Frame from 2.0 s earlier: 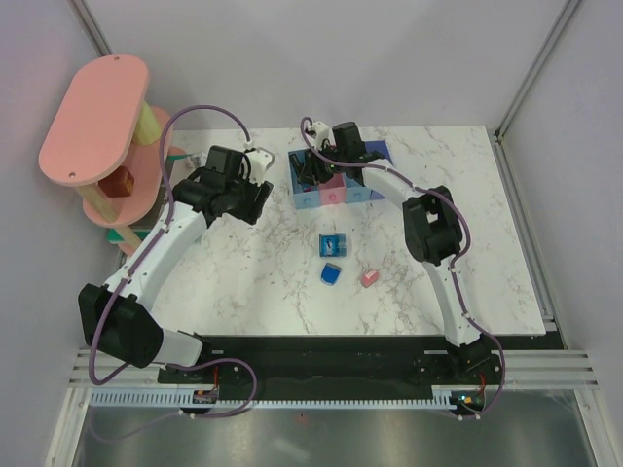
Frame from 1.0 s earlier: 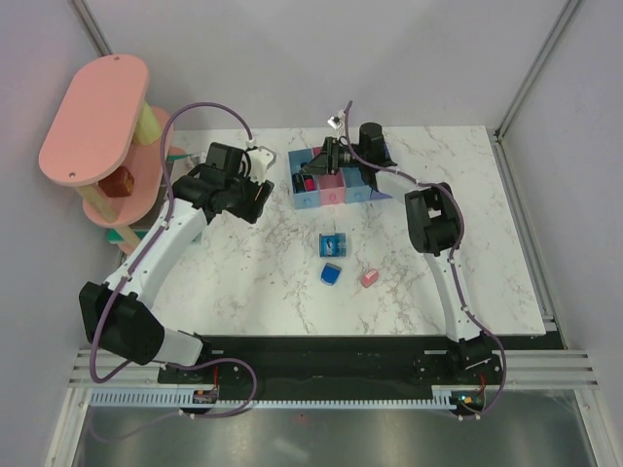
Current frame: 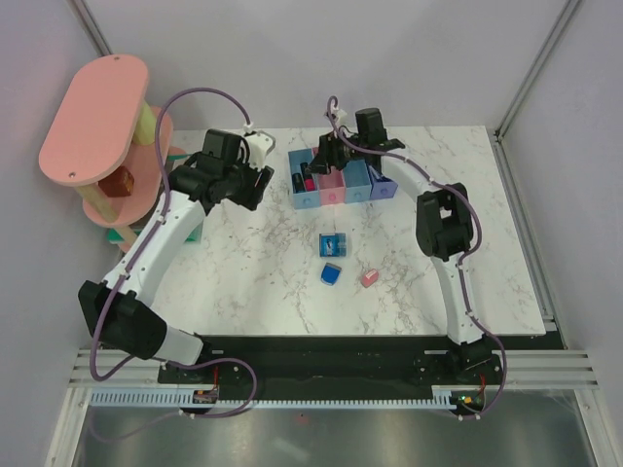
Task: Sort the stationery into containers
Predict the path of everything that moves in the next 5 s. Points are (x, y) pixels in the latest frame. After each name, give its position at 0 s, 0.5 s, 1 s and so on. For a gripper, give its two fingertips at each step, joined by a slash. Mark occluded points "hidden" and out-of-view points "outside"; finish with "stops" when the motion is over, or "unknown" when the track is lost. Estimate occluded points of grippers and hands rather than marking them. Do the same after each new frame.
robot's left gripper: (240, 186)/(260, 198) (255, 157)/(275, 169) (253, 174)/(273, 186) (255, 168)/(275, 181) (262, 151)/(282, 165) (256, 153)/(277, 166) (257, 167)/(275, 179) (261, 166)/(279, 177) (263, 166)/(280, 177) (263, 173)/(279, 184) (265, 176)/(281, 188)
robot's right gripper: (308, 171)/(317, 164) (354, 126)/(364, 120) (350, 160)/(348, 162) (351, 163)/(348, 164) (370, 121)/(373, 120) (395, 111)/(423, 106) (401, 146)/(429, 136) (396, 169)/(421, 159) (393, 178)/(419, 167) (394, 192)/(419, 180) (396, 191)/(422, 179)

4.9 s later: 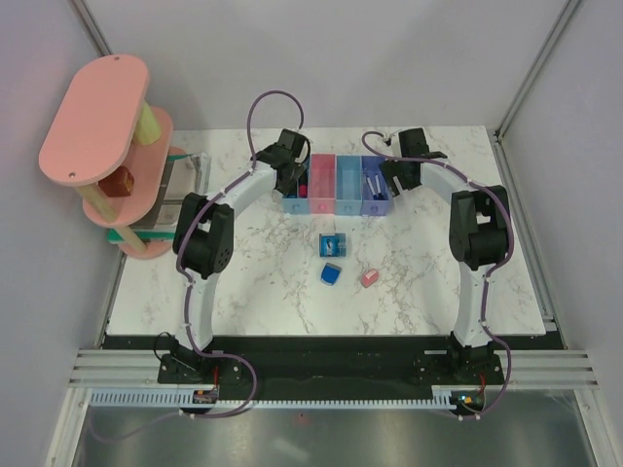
round blue jar: (333, 245) (333, 245) (333, 245) (333, 245) (333, 245) (333, 245) (333, 245) (336, 242) (339, 238) (344, 235) hidden
robot's left gripper: (265, 176)/(281, 188) (276, 173)/(294, 187) (253, 167)/(273, 182) (239, 196)/(258, 214) (232, 199)/(250, 217) stops
robot's right gripper: (396, 191)/(421, 179) (395, 184)/(420, 167) (370, 239)/(377, 211) (349, 257)/(352, 230) (341, 261)/(343, 235) (340, 257)/(342, 237) (342, 253)/(345, 233) (346, 253)/(348, 232) (348, 254)/(350, 232) (358, 243)/(357, 220) (365, 246)/(359, 224)

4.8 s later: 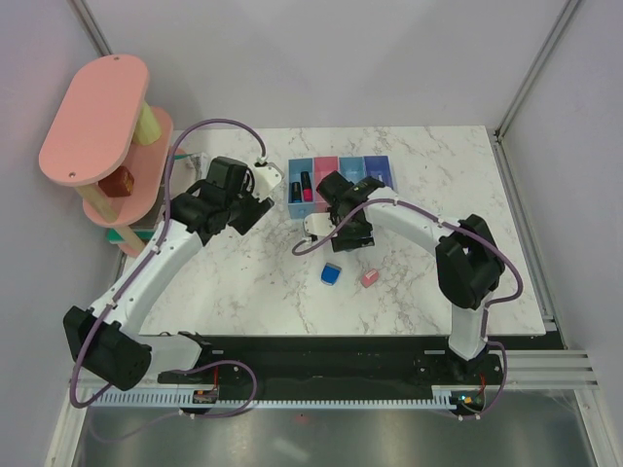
robot's left gripper: (231, 198)/(249, 217) (229, 202)/(248, 221) (230, 204)/(248, 223) (229, 206)/(248, 225) (229, 207)/(248, 225) (229, 207)/(247, 225) (227, 208)/(246, 226) (222, 210)/(241, 229) stops
robot's right gripper: (365, 244)/(360, 221) (367, 252)/(359, 231) (366, 257)/(355, 233) (354, 263)/(346, 238) (353, 265)/(350, 244) (346, 257)/(346, 236) (330, 198)/(333, 173) (328, 187)/(333, 165) (327, 181)/(331, 159) (327, 185)/(332, 161) (332, 176)/(339, 149)

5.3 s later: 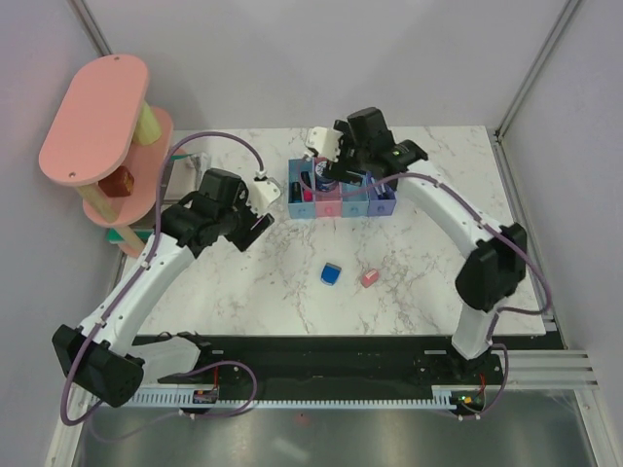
small pink eraser: (369, 278) (369, 278) hidden hidden (365, 277) hidden hidden hidden hidden (350, 178) (350, 178)
robot's left gripper: (238, 215)/(255, 235) (279, 233)/(293, 252) (284, 234)/(297, 252) (281, 233)/(296, 252) (276, 233)/(291, 252) (248, 238)/(264, 259) (251, 222)/(267, 244) (257, 220)/(273, 242) (270, 211)/(285, 233) (291, 223)/(304, 244) (308, 248)/(320, 270)
robot's right gripper: (345, 172)/(352, 142) (386, 272)/(385, 244) (375, 283)/(373, 257) (372, 288)/(370, 269) (369, 270)/(369, 264) (354, 196)/(356, 189) (356, 168)/(359, 163) (353, 179)/(355, 173) (350, 184)/(357, 170) (365, 161)/(377, 141) (391, 158)/(407, 135)

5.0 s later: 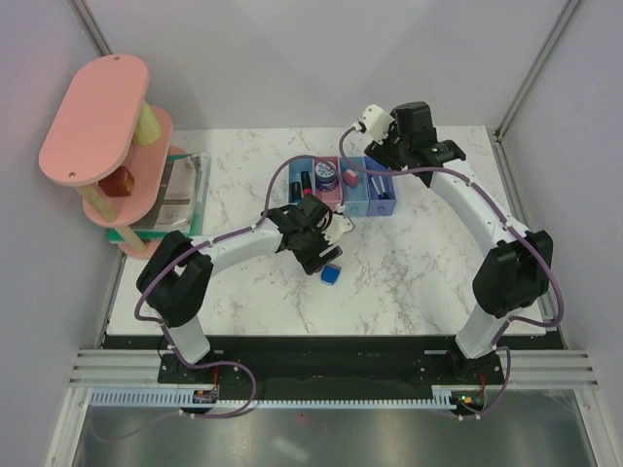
robot's left gripper: (306, 247)/(319, 269) (314, 258)/(325, 282) (293, 250)/(308, 278) (240, 233)/(263, 262) (237, 231)/(260, 260) (236, 231)/(259, 261) (235, 230)/(258, 260) (235, 231)/(258, 260) (234, 231)/(257, 261) (238, 233)/(261, 262) (251, 212)/(278, 235)
robot's right gripper: (390, 158)/(406, 135) (386, 204)/(397, 183) (392, 219)/(400, 197) (383, 258)/(377, 230) (355, 268)/(341, 241) (348, 275)/(328, 253) (348, 279)/(328, 259) (348, 279)/(327, 260) (345, 280)/(328, 266) (338, 271)/(330, 258) (344, 256)/(340, 239)

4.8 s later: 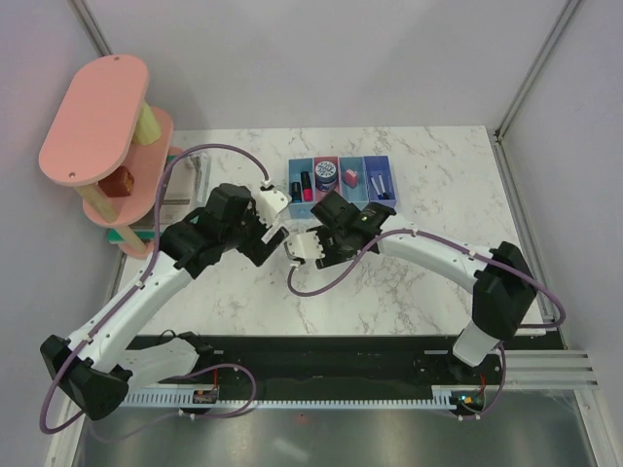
small blue eraser block: hidden hidden hidden hidden hidden hidden hidden hidden (324, 182) (342, 173) (356, 174)
robot's left gripper: (246, 219)/(271, 245) (278, 212)/(302, 231) (305, 204)/(325, 213) (315, 202)/(332, 208) (321, 193)/(336, 199) (326, 190)/(338, 194) (330, 191)/(338, 194) (333, 191)/(336, 192) (329, 188)/(333, 189) (335, 173)/(340, 175) (346, 172)/(350, 177)
robot's right gripper: (338, 254)/(333, 238) (348, 239)/(347, 221) (350, 224)/(354, 206) (350, 213)/(356, 195) (348, 209)/(356, 191) (345, 206)/(353, 188) (340, 201)/(348, 184) (338, 200)/(346, 183) (332, 209)/(348, 175) (386, 181)/(418, 152) (399, 192)/(429, 164)

